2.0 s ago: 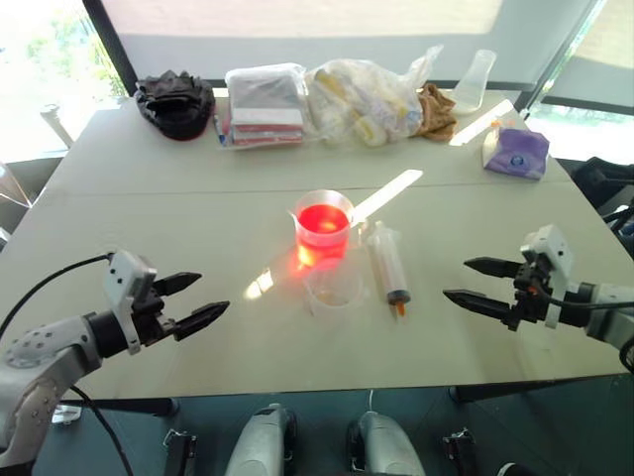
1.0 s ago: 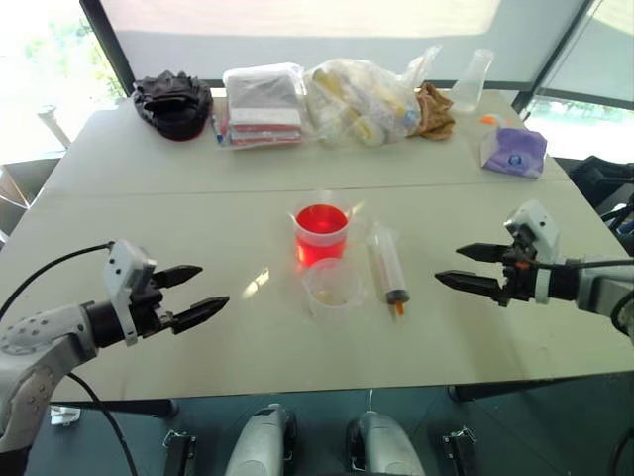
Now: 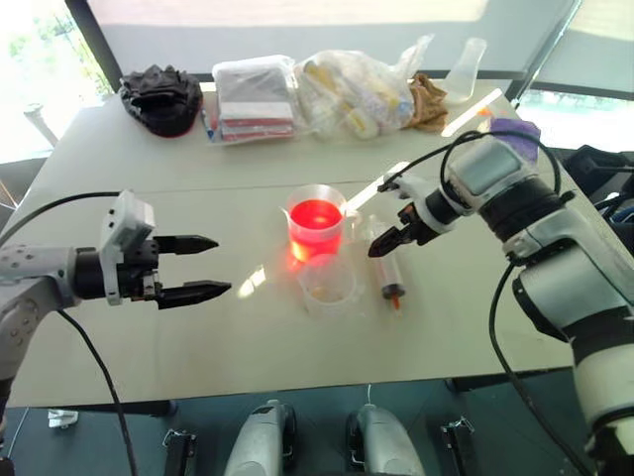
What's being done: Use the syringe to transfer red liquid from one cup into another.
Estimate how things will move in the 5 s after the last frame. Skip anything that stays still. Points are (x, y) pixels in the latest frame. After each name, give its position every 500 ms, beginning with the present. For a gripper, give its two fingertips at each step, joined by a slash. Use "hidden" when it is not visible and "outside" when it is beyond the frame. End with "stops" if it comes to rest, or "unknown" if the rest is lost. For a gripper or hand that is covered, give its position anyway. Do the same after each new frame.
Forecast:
clear plastic syringe with orange tip: (385, 261) (381, 208) (377, 155) (344, 91) (318, 102) (310, 128) (304, 142) (304, 142) (305, 146) (308, 155) (312, 161)
left gripper: (219, 244)/(232, 286) (201, 205)/(219, 245) (183, 167)/(206, 204) (180, 109)/(206, 141) (230, 32)/(257, 76) (274, 21)/(296, 66) (290, 31)/(308, 80) (266, 28)/(289, 72) (289, 44)/(305, 90) (304, 75)/(313, 100) (318, 99)/(321, 106)
right gripper: (376, 245)/(369, 255) (372, 198)/(363, 206) (368, 151)/(358, 157) (342, 85)/(323, 91) (328, 84)/(296, 101) (318, 112)/(287, 128) (313, 130)/(282, 144) (314, 128)/(283, 143) (315, 135)/(284, 149) (318, 143)/(288, 157) (322, 149)/(293, 163)

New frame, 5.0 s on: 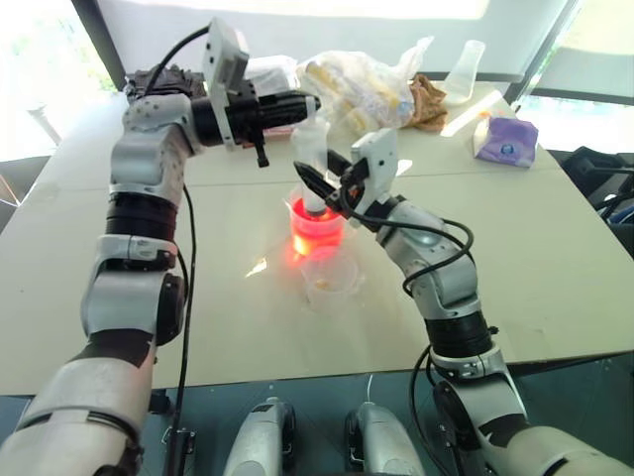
clear plastic syringe with orange tip: (312, 161) (321, 155) (312, 160) (315, 141) (331, 120) (352, 93) (362, 157) (353, 161) (344, 166) (341, 174) (339, 187)
left gripper: (318, 99)/(321, 106) (323, 81)/(327, 88) (305, 66)/(317, 94) (262, 72)/(275, 104) (241, 84)/(258, 110) (255, 89)/(270, 115) (330, 57)/(338, 93) (333, 48)/(340, 85) (335, 38)/(341, 76) (350, 63)/(354, 89) (361, 99)/(361, 108)
right gripper: (322, 149)/(293, 163) (332, 148)/(304, 161) (323, 159)/(294, 172) (325, 138)/(297, 152) (342, 120)/(308, 131) (365, 100)/(321, 102) (372, 161)/(334, 166) (364, 165)/(326, 171) (356, 169)/(319, 176) (354, 176)/(316, 186) (351, 185)/(315, 197)

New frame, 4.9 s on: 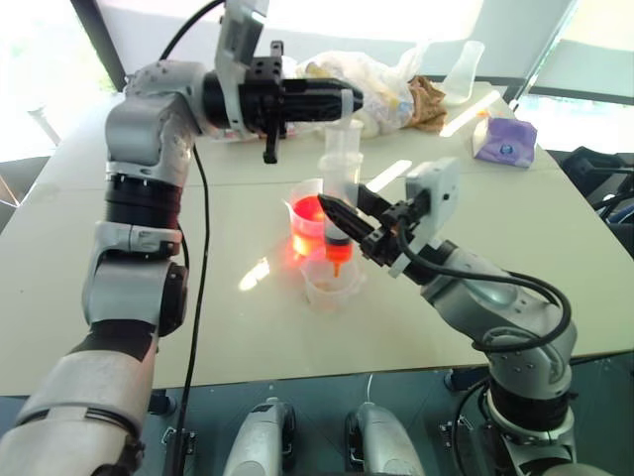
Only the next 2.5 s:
clear plastic syringe with orange tip: (341, 184) (330, 195) (328, 205) (344, 177) (406, 129) (412, 234)
left gripper: (363, 94)/(363, 104) (353, 116)/(353, 124) (347, 135)/(347, 143) (325, 99)/(331, 124) (251, 131)/(264, 154) (227, 232)/(245, 248)
right gripper: (353, 184)/(317, 195) (343, 188)/(307, 201) (341, 189)/(306, 204) (359, 164)/(321, 177) (418, 115)/(383, 121) (404, 216)/(394, 222)

